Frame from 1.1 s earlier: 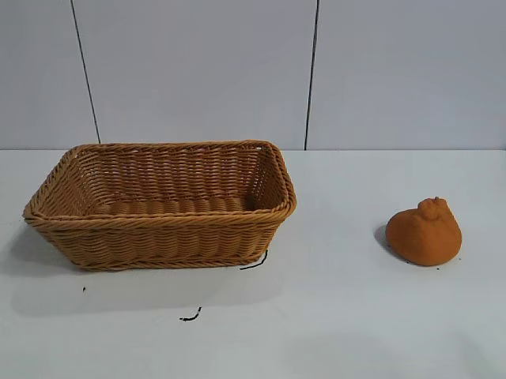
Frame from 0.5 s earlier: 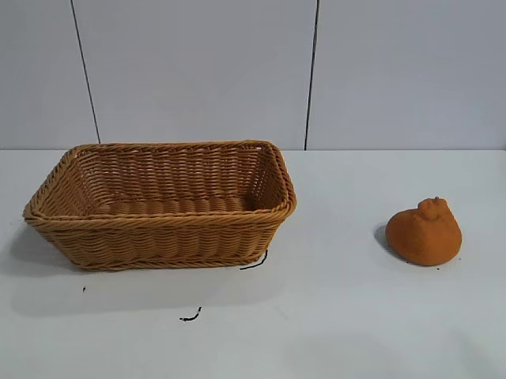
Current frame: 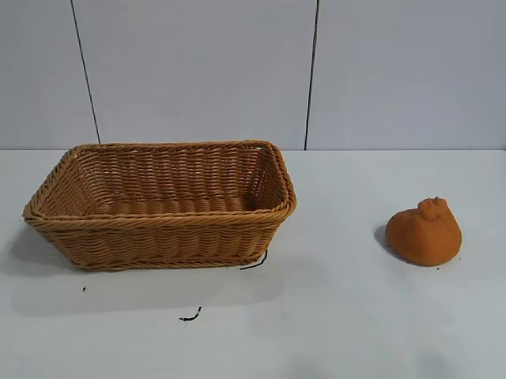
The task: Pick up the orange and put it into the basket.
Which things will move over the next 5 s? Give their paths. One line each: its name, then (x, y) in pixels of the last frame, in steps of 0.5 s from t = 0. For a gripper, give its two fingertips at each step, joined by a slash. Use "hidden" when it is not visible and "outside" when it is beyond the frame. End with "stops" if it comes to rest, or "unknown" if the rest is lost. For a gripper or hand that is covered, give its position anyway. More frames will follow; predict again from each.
orange with knobby top: (424, 233) (424, 233) (424, 233) (425, 231) (429, 223) (428, 188) (415, 88) (303, 83) (206, 139) (191, 202) (188, 202)
black robot gripper: outside outside (413, 123)/(492, 126) (393, 198)/(461, 202) (408, 210)/(452, 206) (414, 190)/(442, 181) (401, 89)/(430, 81) (290, 86)/(319, 77) (191, 134)/(228, 124) (181, 167)/(242, 159) (268, 116)/(330, 112)

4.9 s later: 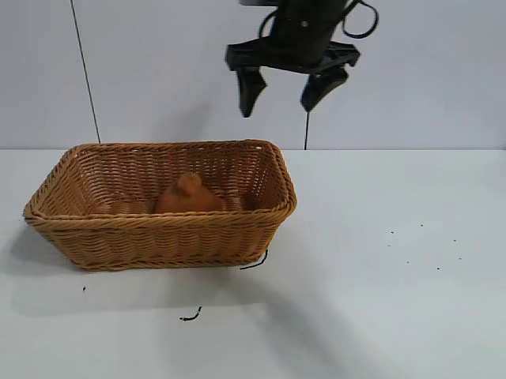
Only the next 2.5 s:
black robot gripper: (246, 117)/(308, 111) (380, 116)/(444, 116) (421, 162)/(484, 162) (472, 205)/(504, 206) outside outside

